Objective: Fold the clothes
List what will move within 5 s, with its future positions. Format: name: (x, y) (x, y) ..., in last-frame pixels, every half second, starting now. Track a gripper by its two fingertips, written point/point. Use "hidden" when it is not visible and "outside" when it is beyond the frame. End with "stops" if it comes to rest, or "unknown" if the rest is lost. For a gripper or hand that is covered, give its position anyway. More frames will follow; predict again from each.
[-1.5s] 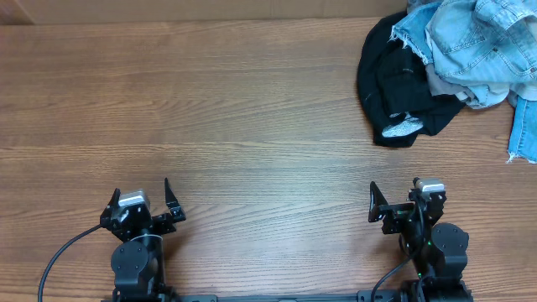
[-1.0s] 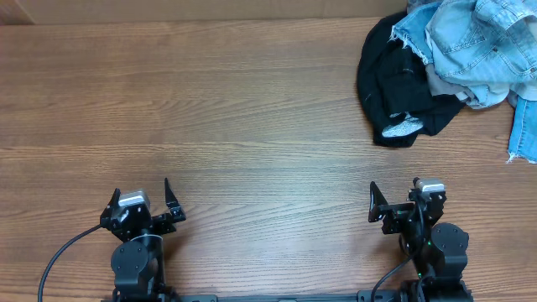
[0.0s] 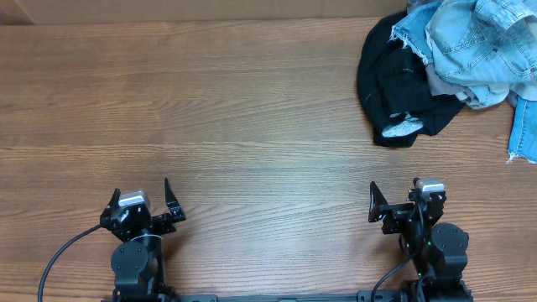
light blue denim shorts: (485, 47) (485, 47) (485, 47) (485, 47) (485, 47) (484, 47) (474, 46) (437, 47) (400, 49) (390, 52) (402, 60)
robot's right gripper: (372, 184)/(413, 180) (372, 184)/(413, 180) (377, 177)/(407, 184) (406, 87)/(439, 102) outside/(527, 8) outside/(529, 20) outside/(506, 5) outside outside outside outside

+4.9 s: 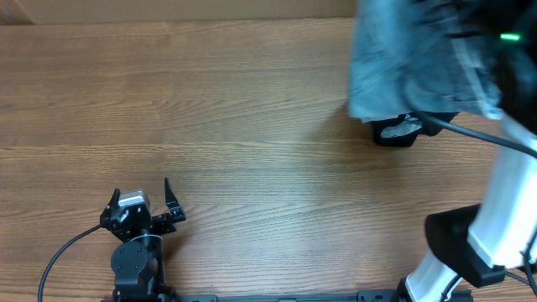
light blue denim shorts: (415, 55) (348, 80) (281, 105) (254, 115) (254, 115) (254, 115) (254, 115) (254, 114) (252, 113) (249, 110) (243, 105)
robot's left gripper: (121, 191)/(166, 180) (121, 191)/(166, 180) (121, 191)/(166, 180) (121, 191)/(166, 180) (170, 183)/(209, 189) (215, 141)/(256, 163) (271, 117)/(301, 146) (254, 126)/(280, 149) (258, 129)/(274, 146) (233, 78)/(233, 78) (121, 81)/(163, 77)
robot's right gripper: outside (250, 47)/(294, 27) (378, 42)/(424, 49) (381, 63)/(422, 71) (385, 60)/(428, 64) (418, 49)/(462, 60) (456, 46)/(498, 65) (455, 46)/(497, 65) (455, 47)/(497, 66) (448, 46)/(488, 64) (419, 50)/(455, 61)

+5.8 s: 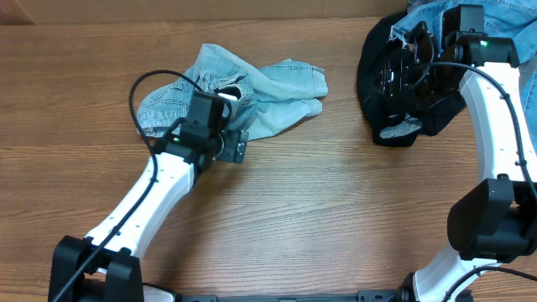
light blue denim shorts: (233, 96) (233, 96) (232, 96) (232, 97) (232, 97) (228, 102) (216, 119) (213, 118) (211, 116) (217, 114) (227, 112)
robot's left gripper: (207, 132)/(241, 141) (229, 123)/(241, 127) (219, 119)/(233, 123) (214, 109)/(234, 116) (222, 116)/(237, 121) (214, 104)/(214, 104) (182, 133)/(182, 133) (181, 130)/(181, 130) (180, 119)/(180, 119) (180, 119)/(180, 119) (178, 112)/(178, 112)
robot's right gripper: (372, 85)/(402, 88) (372, 85)/(402, 89) (372, 86)/(402, 90) (372, 87)/(402, 91) (372, 87)/(402, 91) (372, 88)/(402, 92) (356, 100)/(364, 101) (321, 119)/(334, 119) (288, 126)/(310, 121) (299, 129)/(299, 129) (349, 80)/(349, 80)

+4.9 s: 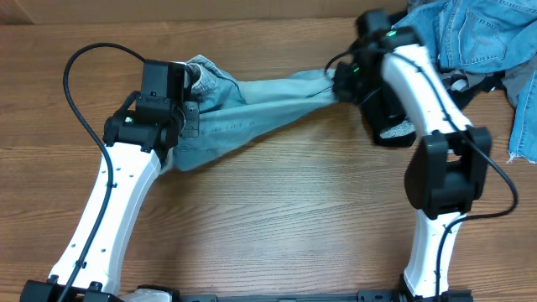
light blue denim shorts: (223, 112) (235, 99) (248, 77) (289, 106) (292, 107) (294, 107) (295, 106) (296, 103) (298, 103) (302, 105) (307, 107)
robot's left gripper: (176, 113)/(177, 113) (159, 84)/(159, 84) (115, 50)/(141, 48) (158, 109)/(204, 112) (190, 141)/(216, 144) (206, 142)/(210, 143) (203, 135)/(203, 135) (192, 132)/(192, 132) (194, 132)/(194, 132) (194, 132)/(194, 132) (200, 142)/(200, 142)
robot's right gripper: (339, 97)/(339, 97) (360, 33)/(360, 33) (377, 1)/(377, 2) (379, 6)/(379, 6) (379, 8)/(379, 8) (367, 10)/(392, 19) (342, 87)/(380, 92) (260, 167)/(288, 159) (235, 167)/(260, 154) (245, 172)/(262, 160) (306, 181)/(306, 181)

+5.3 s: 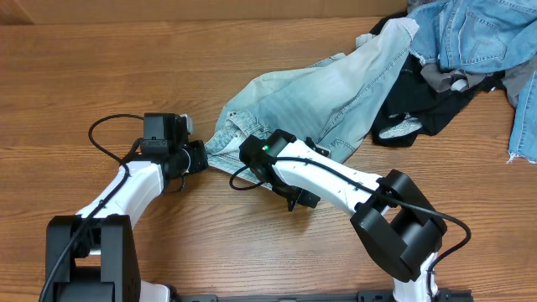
light blue denim shorts: (310, 109) (303, 94) (256, 59) (256, 61) (272, 72) (312, 95) (371, 97) (402, 86) (347, 103) (292, 119) (292, 119)
robot's left gripper: (199, 156)/(200, 156) (196, 165)/(196, 165) (143, 9)/(143, 9) outside outside outside outside outside outside outside (318, 19)/(346, 51)
robot's right gripper: (316, 197)/(316, 197) (317, 197)/(317, 197) (331, 45)/(331, 45) outside outside outside outside (326, 22)/(326, 22) (249, 71)/(254, 72) (215, 100)/(266, 81) (502, 10)/outside

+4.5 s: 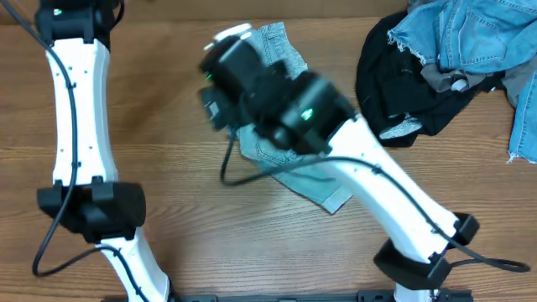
light blue denim shorts: (292, 119) (292, 119) (292, 119) (292, 119) (292, 120) (290, 130) (277, 140) (267, 145) (262, 155) (262, 165) (252, 174)
robot's left gripper: outside (318, 19)/(346, 51) (341, 98)/(353, 124) (331, 114)/(342, 137) (329, 119)/(331, 122) (288, 93)/(289, 94) (209, 90)/(210, 90) (213, 85)/(214, 85) (237, 83)/(238, 83) (194, 160)/(195, 159) (191, 211)/(192, 210)
robot's right gripper: (215, 100)/(266, 81) (502, 10)/outside outside outside outside outside outside outside outside (501, 14)/(518, 24) (351, 74)/(351, 74)

